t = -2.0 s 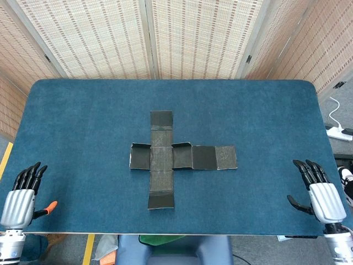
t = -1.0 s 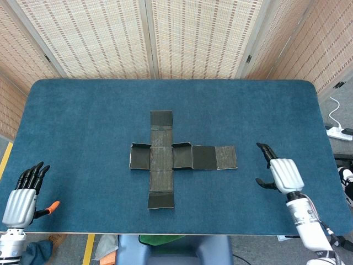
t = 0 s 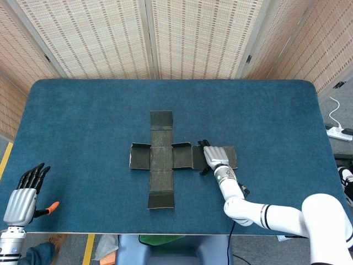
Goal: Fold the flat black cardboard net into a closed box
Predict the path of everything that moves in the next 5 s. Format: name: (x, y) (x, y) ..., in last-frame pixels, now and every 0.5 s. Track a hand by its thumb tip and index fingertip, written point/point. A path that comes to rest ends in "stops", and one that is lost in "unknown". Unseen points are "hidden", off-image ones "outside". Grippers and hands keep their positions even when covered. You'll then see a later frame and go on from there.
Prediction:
black cardboard box: (174, 158) (174, 158) (173, 159) (170, 166) (166, 172) (164, 173) (162, 176) (159, 176) (157, 179) stops
left hand: (58, 202)/(50, 167) (56, 203)/(47, 167) (59, 198)/(51, 164) (78, 175)/(79, 150) (109, 177)/(115, 145) (122, 181)/(131, 147) (137, 183)/(136, 148) (141, 193)/(146, 156) (142, 200)/(148, 165) (144, 204)/(147, 175) (144, 206)/(147, 177)
right hand: (201, 173)/(199, 142) (199, 173)/(196, 142) (198, 171)/(194, 143) (196, 176)/(189, 148) (192, 179)/(183, 151) (191, 180)/(181, 152) (179, 177)/(166, 153) (164, 176)/(152, 159) (155, 180)/(144, 165) (151, 184)/(137, 172) (156, 185)/(142, 171)

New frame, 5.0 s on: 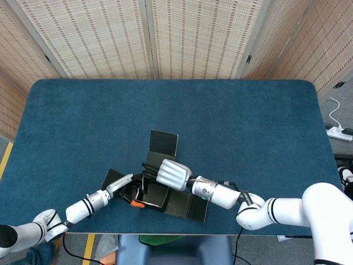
black cardboard box: (157, 179) (152, 171) (136, 150) (131, 144) (130, 151) (130, 157) (134, 160) (141, 164) (144, 169) stops
left hand: (144, 206)/(147, 177) (139, 196)/(138, 168) (122, 176)/(119, 153) (115, 170)/(115, 150) (117, 177)/(117, 154) (123, 186)/(122, 158) (130, 191)/(128, 162) (135, 195)/(135, 165) (139, 199)/(140, 168) stops
right hand: (156, 185)/(142, 171) (173, 179)/(152, 160) (206, 170)/(197, 142) (188, 174)/(182, 139) (162, 171)/(149, 135) (150, 175)/(133, 148) (146, 183)/(127, 165) (147, 189)/(130, 174) (151, 192)/(138, 179) (150, 194)/(138, 183) (151, 195)/(140, 184)

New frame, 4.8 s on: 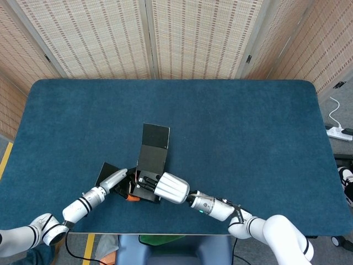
left hand: (140, 199)/(140, 168) (140, 201)/(141, 167) (141, 203)/(142, 169) (142, 203)/(143, 170) (142, 202)/(143, 170) (143, 202)/(143, 170) (143, 202)/(143, 170) (143, 201)/(142, 170) (143, 198)/(142, 167) (142, 196)/(142, 160) (132, 194)/(130, 156)
right hand: (150, 194)/(138, 183) (154, 196)/(144, 185) (153, 195)/(145, 185) (153, 195)/(144, 185) (155, 195)/(147, 184) (157, 197)/(151, 187) (157, 199)/(152, 191) (157, 200)/(154, 193) (161, 197)/(158, 189) (168, 184)/(153, 171) (175, 196)/(170, 169)

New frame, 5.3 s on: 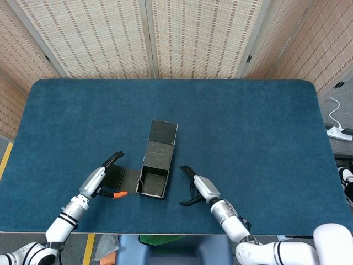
black cardboard box: (149, 164) (147, 162) (142, 156) (139, 149) (141, 139) (151, 143) (155, 149) (156, 153) (158, 155) (159, 159) (157, 162)
left hand: (127, 193)/(123, 153) (125, 192)/(120, 152) (124, 193)/(120, 153) (121, 195)/(118, 159) (129, 209)/(133, 190) (133, 200)/(137, 179) (129, 184)/(129, 160) (133, 182)/(140, 158) (143, 185)/(153, 166) (147, 190)/(157, 173) (144, 195)/(154, 179)
right hand: (180, 203)/(180, 167) (160, 199)/(167, 163) (158, 190)/(165, 156) (151, 182)/(161, 153) (148, 171)/(163, 144) (161, 175)/(176, 149) (164, 185)/(175, 156) (163, 193)/(172, 161) (164, 194)/(172, 162) (167, 197)/(172, 166) (167, 199)/(172, 168)

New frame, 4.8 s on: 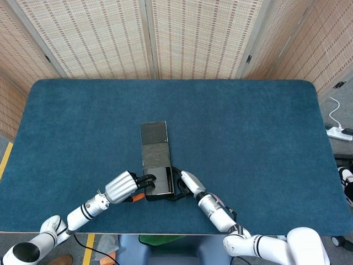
black cardboard box: (157, 162) (157, 163) (155, 165) (152, 167) (153, 165) (156, 157) (152, 157) stops
left hand: (146, 194)/(156, 178) (142, 197)/(152, 182) (142, 198)/(152, 184) (143, 200)/(151, 187) (141, 198)/(149, 184) (138, 191)/(149, 167) (136, 198)/(141, 158) (133, 195)/(136, 158) (137, 192)/(138, 158) (142, 195)/(140, 161) (143, 192)/(138, 161)
right hand: (167, 199)/(172, 168) (167, 200)/(172, 169) (168, 202)/(170, 170) (166, 203)/(168, 172) (165, 203)/(169, 171) (164, 195)/(170, 163) (161, 197)/(167, 162) (168, 202)/(169, 165) (185, 195)/(186, 157) (191, 183)/(195, 144) (191, 176)/(196, 144)

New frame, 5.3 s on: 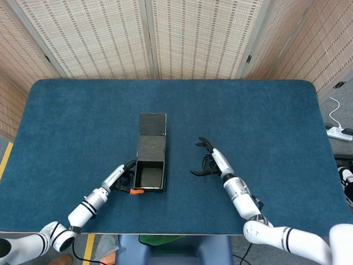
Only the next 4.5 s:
black cardboard box: (151, 153) (151, 164) (149, 181) (148, 184) (148, 184) (149, 180) (149, 176) (153, 177) stops
left hand: (144, 191)/(137, 161) (144, 196)/(137, 164) (142, 193)/(137, 163) (137, 193)/(139, 159) (129, 191)/(131, 155) (125, 189)/(127, 152) (124, 188)/(125, 150) (105, 183)/(104, 146) (74, 184)/(67, 148) (62, 193)/(52, 157)
right hand: (191, 172)/(196, 144) (157, 159)/(161, 136) (140, 168)/(139, 141) (148, 191)/(139, 152) (153, 195)/(136, 159) (154, 193)/(138, 167) (153, 190)/(142, 176) (177, 181)/(162, 162) (231, 173)/(226, 150) (277, 183)/(280, 153)

